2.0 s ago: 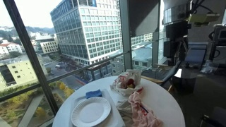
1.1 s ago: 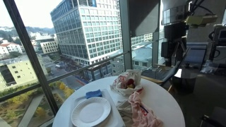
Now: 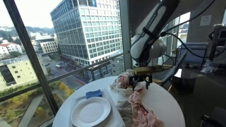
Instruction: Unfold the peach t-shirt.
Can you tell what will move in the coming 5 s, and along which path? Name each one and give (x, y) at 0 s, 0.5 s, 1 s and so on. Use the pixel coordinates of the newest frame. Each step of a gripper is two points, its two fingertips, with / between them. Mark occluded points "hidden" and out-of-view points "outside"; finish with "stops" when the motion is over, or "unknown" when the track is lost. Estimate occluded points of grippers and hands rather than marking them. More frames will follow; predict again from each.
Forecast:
peach t-shirt: (144, 114) (144, 114) (144, 114) (144, 114) (144, 114) (148, 113) (158, 111) (168, 109) (181, 109) (175, 109) (168, 108)
gripper: (147, 88)/(134, 90) (145, 98)/(133, 99) (143, 100)/(132, 101) (141, 100)/(136, 101) (140, 101)/(140, 101) (141, 96)/(141, 96) (159, 92)/(158, 92) (190, 87)/(189, 88) (207, 80)/(206, 81) (175, 75)/(174, 75) (152, 77)/(151, 77)

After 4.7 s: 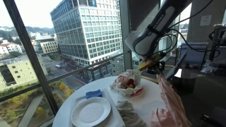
peach t-shirt: (170, 109) (167, 108) (165, 107) (165, 108) (165, 109) stops
gripper: (164, 75)/(163, 75) (152, 77)/(151, 77) (155, 71)/(154, 72) (157, 75)/(151, 78) (155, 90)/(143, 93) (154, 101)/(141, 103) (157, 103)/(143, 105) (157, 108)/(144, 108) (159, 111)/(146, 111) (159, 113)/(151, 113) (154, 113)/(153, 112)

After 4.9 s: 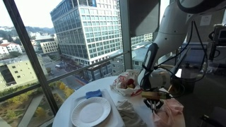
peach t-shirt: (167, 111) (163, 111) (160, 110) (161, 113) (161, 114) (160, 114) (160, 115) (160, 115) (159, 115) (153, 113) (148, 112)
gripper: (156, 113)/(154, 113) (146, 110)/(146, 110) (145, 106)/(144, 106) (145, 112)/(145, 112) (154, 120)/(149, 121) (149, 107)/(139, 108) (148, 105)/(136, 104) (152, 109)/(143, 107) (148, 109)/(145, 108) (142, 100)/(142, 100) (139, 98)/(137, 97)

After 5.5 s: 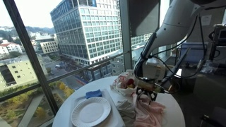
peach t-shirt: (148, 111) (147, 110) (147, 110) (147, 110) (148, 110) (149, 110) (153, 110) (158, 110) (162, 111) stops
gripper: (149, 104)/(139, 100) (163, 106)/(150, 102) (164, 107)/(152, 104) (163, 108)/(152, 106) (159, 107)/(155, 106) (163, 107)/(162, 106) (171, 108)/(170, 107) (178, 108)/(178, 108) (188, 111)/(187, 111) (190, 108)/(181, 105) (182, 98)/(168, 95)

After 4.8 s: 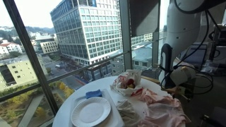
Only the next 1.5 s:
gripper: (189, 101)/(175, 98) (171, 93)/(158, 92) (156, 92)/(143, 91) (149, 96)/(136, 95)

